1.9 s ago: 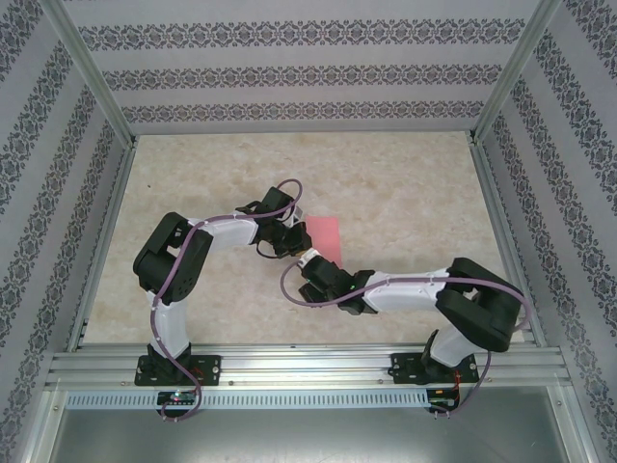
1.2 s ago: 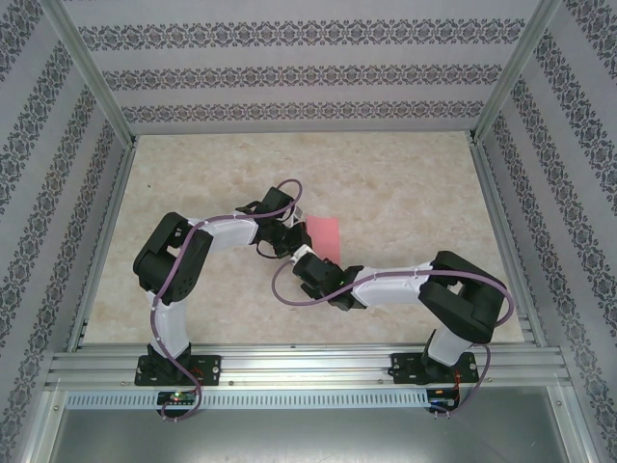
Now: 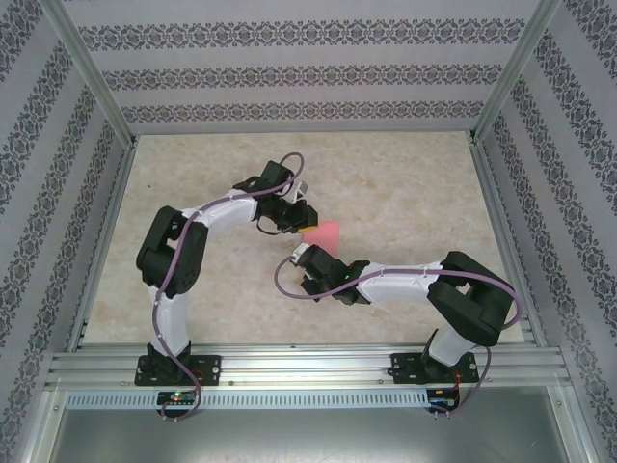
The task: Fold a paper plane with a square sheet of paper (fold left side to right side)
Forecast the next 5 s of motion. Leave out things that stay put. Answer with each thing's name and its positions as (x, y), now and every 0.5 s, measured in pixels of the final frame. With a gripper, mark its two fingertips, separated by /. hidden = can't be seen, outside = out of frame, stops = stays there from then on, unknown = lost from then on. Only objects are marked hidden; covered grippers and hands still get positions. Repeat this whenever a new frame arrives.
robot's left gripper: (312, 228)/(317, 226) (317, 239)/(321, 238) (317, 240)/(320, 239) (317, 240)/(320, 238) (317, 240)/(320, 239) (317, 240)/(320, 239) (317, 240)/(320, 239) (317, 240)/(320, 239) (317, 240)/(320, 239) (317, 239)/(321, 238) (316, 223)/(323, 220)
robot's right gripper: (309, 276)/(310, 276) (311, 274)/(311, 274) (319, 268)/(319, 267) (326, 263)/(326, 263) stops

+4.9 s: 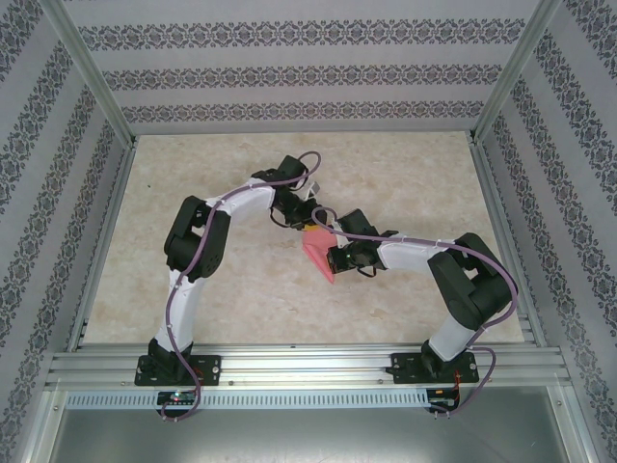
robot's left gripper: (317, 228)/(324, 226) (307, 238)/(311, 236) (320, 246)/(323, 244) (319, 253)/(322, 251) (316, 258)/(319, 256) (316, 258)/(318, 257) (315, 258)/(318, 257) (316, 258)/(318, 257) (315, 257)/(318, 256) (307, 243)/(311, 242) (294, 231)/(299, 229)
robot's right gripper: (330, 262)/(330, 262) (330, 262)/(330, 262) (329, 261)/(329, 261) (329, 261)/(329, 261) (328, 260)/(329, 260) (332, 245)/(341, 244) (316, 273)/(323, 273) (317, 275)/(323, 275) (320, 278)/(325, 278) (324, 279)/(324, 279) (327, 279)/(327, 279)

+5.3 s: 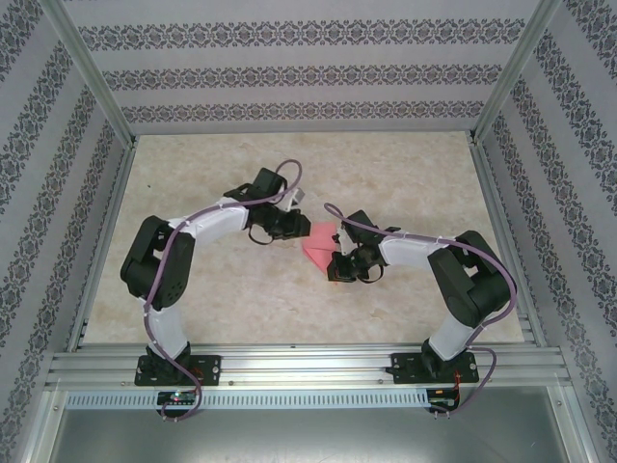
robot's left gripper: (305, 235)/(310, 234) (317, 261)/(322, 260) stops
robot's right gripper: (329, 280)/(330, 280) (330, 279)/(331, 280) (327, 269)/(330, 270) (320, 265)/(321, 266) (325, 274)/(325, 274) (331, 277)/(331, 277) (347, 283)/(347, 284) (335, 271)/(336, 271) (333, 273)/(333, 274) (341, 276)/(342, 277) (348, 283)/(349, 283)

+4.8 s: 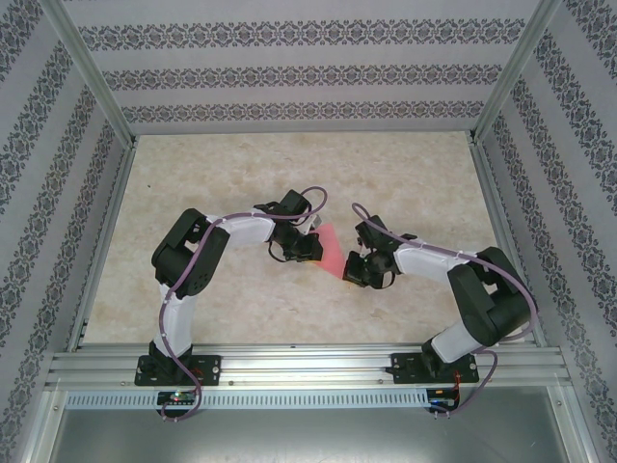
robot's left gripper: (317, 260)/(319, 260) (316, 256)/(321, 255) (295, 231)/(307, 227) (290, 249)/(302, 244) (301, 251)/(313, 246) (313, 251)/(318, 249) (316, 247)/(317, 246) stops
robot's right gripper: (346, 281)/(347, 281) (356, 285)/(360, 286) (337, 256)/(354, 259) (335, 249)/(338, 249) (341, 247)/(341, 247) (338, 247)/(343, 247) (332, 267)/(347, 263) (330, 273)/(344, 266) (331, 270)/(342, 264) (332, 268)/(341, 264) (329, 265)/(342, 259)

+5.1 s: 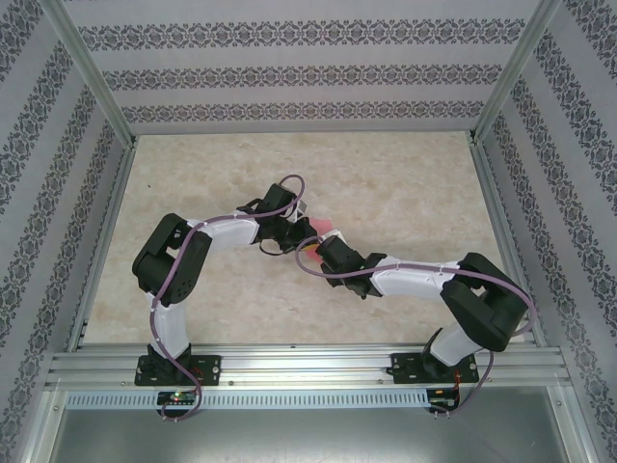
robot's left gripper: (316, 244)/(318, 243) (316, 245)/(317, 244) (313, 244)/(320, 240) (290, 221)/(301, 213) (299, 243)/(306, 239) (309, 250)/(314, 247) stops
robot's right gripper: (329, 267)/(342, 261) (334, 265)/(343, 261) (336, 266)/(338, 265) (326, 267)/(327, 266) (321, 268)/(322, 267) (321, 266)/(323, 266) (319, 265)/(321, 265) (318, 264)/(322, 264) (319, 261)/(326, 261) (325, 237)/(333, 239) (318, 228)/(324, 230)

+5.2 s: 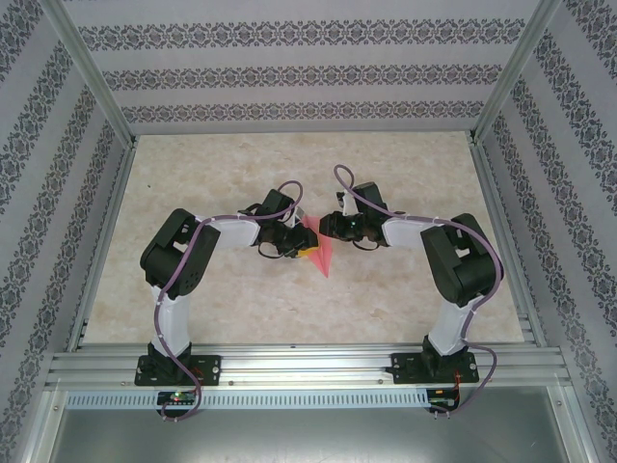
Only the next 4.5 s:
robot's left gripper: (311, 251)/(317, 247) (311, 251)/(317, 247) (311, 251)/(317, 247) (311, 251)/(317, 247) (311, 251)/(317, 247) (311, 251)/(318, 247) (317, 235)/(323, 232) stops

